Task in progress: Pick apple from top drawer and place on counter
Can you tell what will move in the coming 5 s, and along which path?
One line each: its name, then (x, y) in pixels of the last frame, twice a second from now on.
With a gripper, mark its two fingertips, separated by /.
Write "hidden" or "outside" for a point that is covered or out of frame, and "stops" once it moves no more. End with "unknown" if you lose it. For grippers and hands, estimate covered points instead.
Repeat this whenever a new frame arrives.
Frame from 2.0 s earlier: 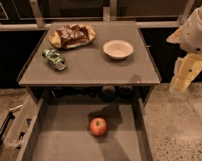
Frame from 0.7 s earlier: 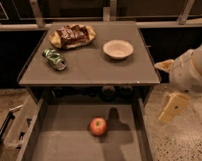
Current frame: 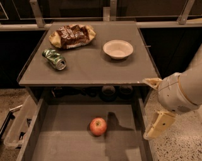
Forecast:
robot gripper: (143, 80)/(146, 137) (136, 88)/(137, 142) (125, 98)/(124, 148) (118, 101)/(115, 148) (113, 102)/(107, 146) (109, 104)/(103, 146) (106, 109)/(101, 149) (104, 114)/(99, 145) (102, 118)/(98, 141) stops

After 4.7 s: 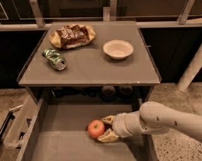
red apple: (96, 129) (97, 129) (99, 129) (99, 126) (98, 118) (96, 107) (95, 97) (97, 76) (98, 62) (93, 61) (91, 61)
robot gripper: (101, 119)/(97, 139) (102, 120)/(98, 139) (103, 119)/(101, 140) (104, 114)/(102, 139) (102, 105)/(101, 131) (101, 95)/(99, 121) (101, 86)/(97, 110) (104, 67)/(98, 88) (104, 54)/(97, 72) (100, 54)/(92, 70) (98, 55)/(90, 70)

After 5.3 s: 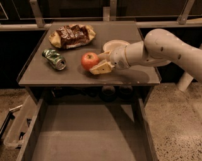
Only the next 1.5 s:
red apple: (90, 62) (90, 62) (94, 65) (99, 68)
robot gripper: (97, 56)/(90, 70) (97, 56)/(89, 70) (100, 52)/(90, 75) (104, 49)/(91, 80)

